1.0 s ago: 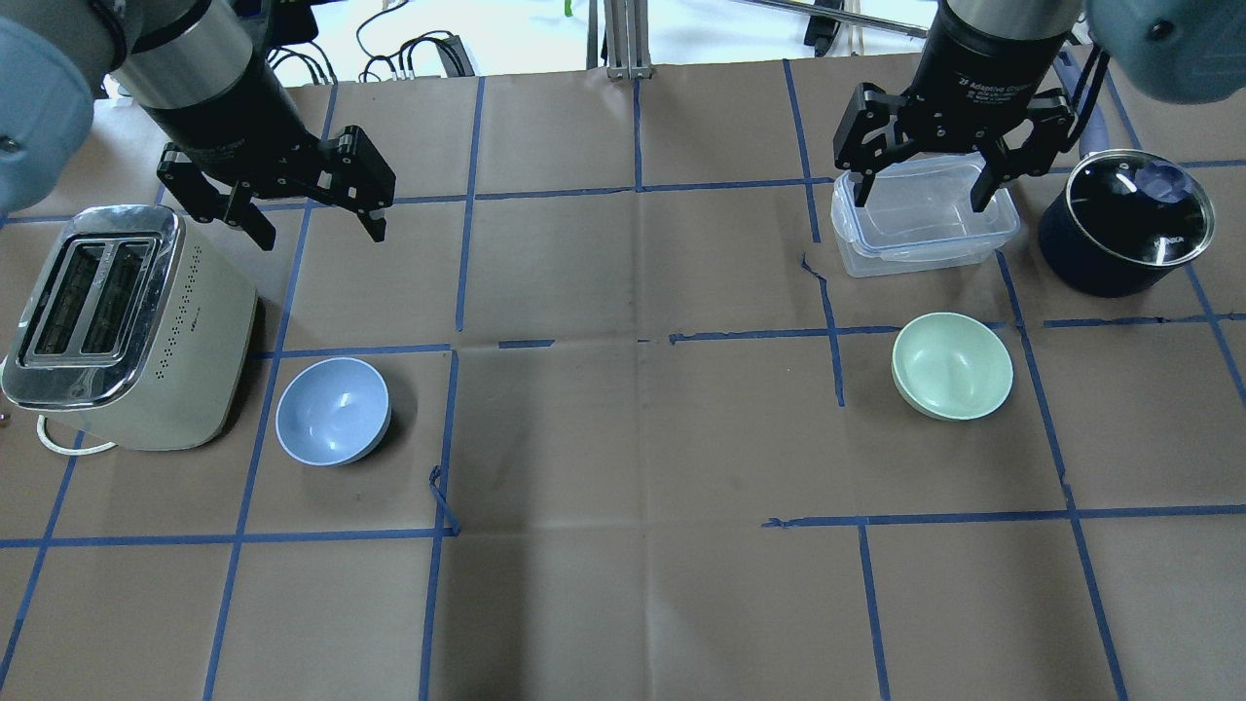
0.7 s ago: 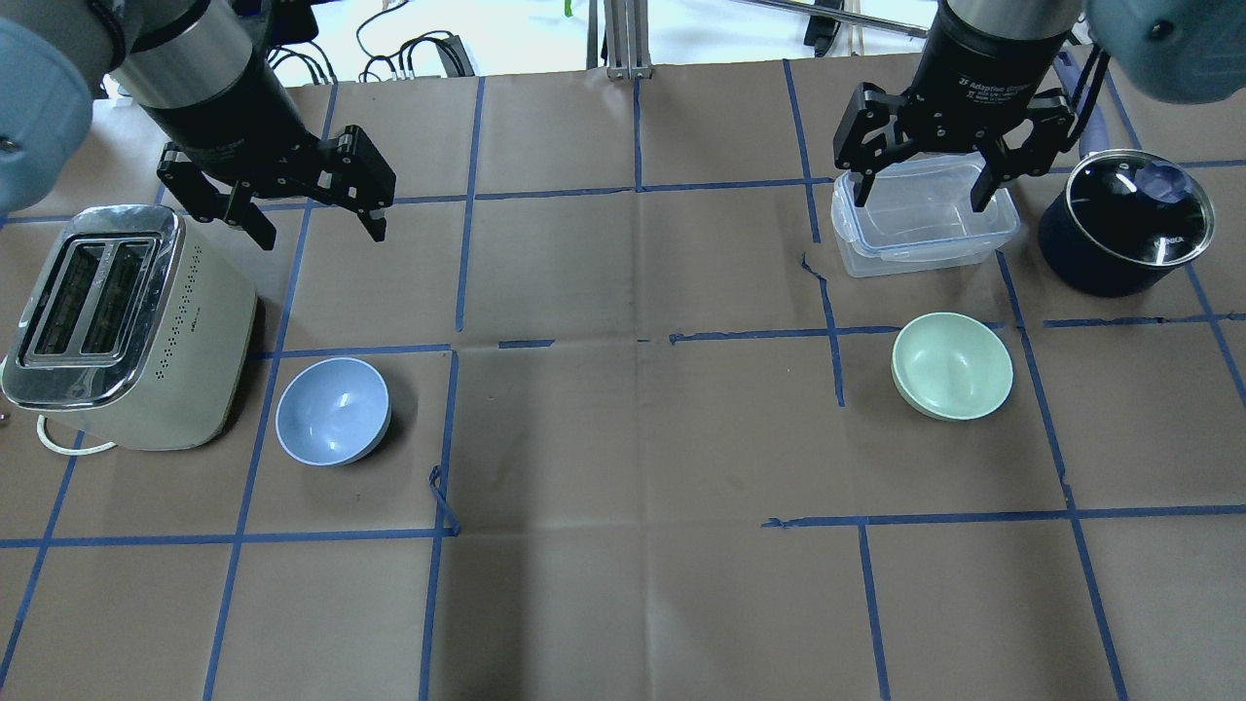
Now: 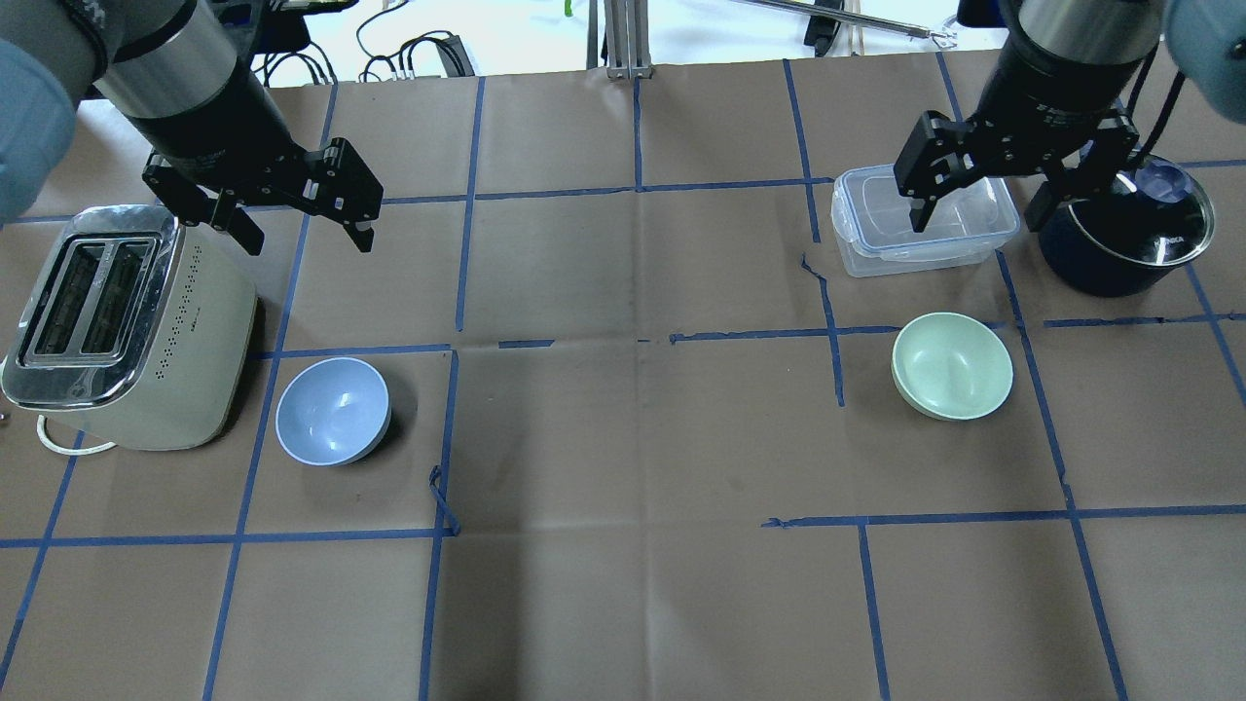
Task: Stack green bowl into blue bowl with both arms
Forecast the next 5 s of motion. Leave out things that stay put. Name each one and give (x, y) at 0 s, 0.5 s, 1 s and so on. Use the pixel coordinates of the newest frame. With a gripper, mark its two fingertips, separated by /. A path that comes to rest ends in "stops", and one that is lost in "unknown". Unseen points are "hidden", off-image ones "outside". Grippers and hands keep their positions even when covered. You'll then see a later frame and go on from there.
blue bowl: (333, 411) (333, 411) (333, 411) (333, 411) (332, 409) (338, 388) (393, 331) hidden hidden hidden (627, 323)
green bowl: (952, 366) (952, 366) (952, 366) (952, 366) (952, 366) (952, 366) (953, 367) (957, 378) (978, 347) (1007, 280) (969, 248)
robot's left gripper: (264, 247)/(366, 243) (282, 307)/(372, 307) (323, 374)/(396, 375) (351, 396)/(415, 399) (372, 399)/(396, 401) (378, 381)/(381, 381) (494, 317)/(497, 318) (634, 305)/(638, 306) (661, 326)/(665, 328) (655, 315)/(684, 326) (579, 267)/(657, 289)
robot's right gripper: (917, 223)/(1023, 224) (1028, 281)/(1128, 279) (1045, 307)/(1141, 303) (1008, 335)/(1091, 330) (985, 374)/(1061, 371) (977, 392)/(1049, 390) (985, 396)/(1033, 394) (1011, 387)/(1014, 387) (1042, 335)/(1046, 335) (1081, 267)/(1085, 267) (1062, 248)/(1066, 248)

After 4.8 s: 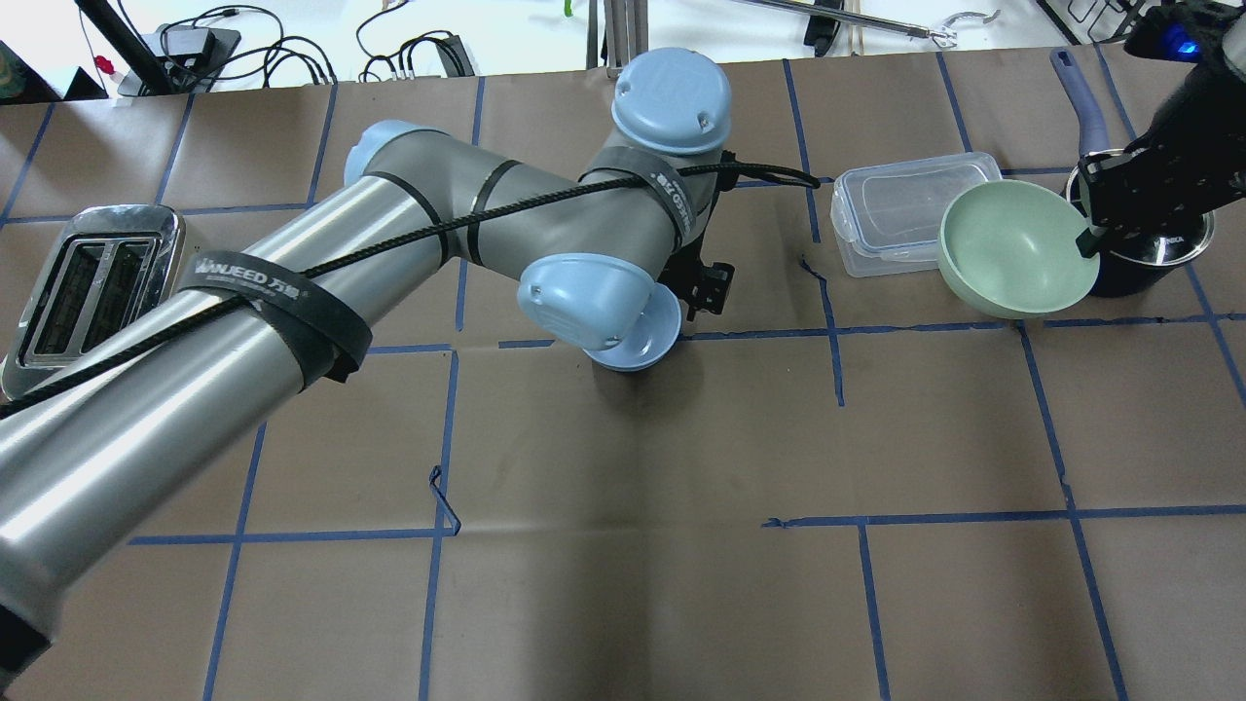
green bowl: (1018, 249) (876, 246) (734, 243) (623, 260) (613, 293) (620, 321) stops
robot's left gripper: (616, 282)/(681, 304) (479, 265)/(568, 276) (367, 258)/(464, 259) (317, 247)/(418, 244) (317, 239)/(417, 234) (319, 236)/(420, 232) (318, 235)/(419, 231) (317, 234)/(418, 230) (316, 234)/(417, 229) (315, 234)/(416, 230) (307, 240)/(410, 235)
robot's right gripper: (1082, 250)/(1085, 251) (988, 243)/(991, 244) (807, 247)/(810, 247) (681, 274)/(684, 275) (665, 307)/(668, 309) (674, 333)/(677, 334) (660, 304)/(688, 312) (658, 255)/(729, 277) (773, 217)/(864, 232) (854, 231)/(960, 241) (868, 244)/(976, 252)

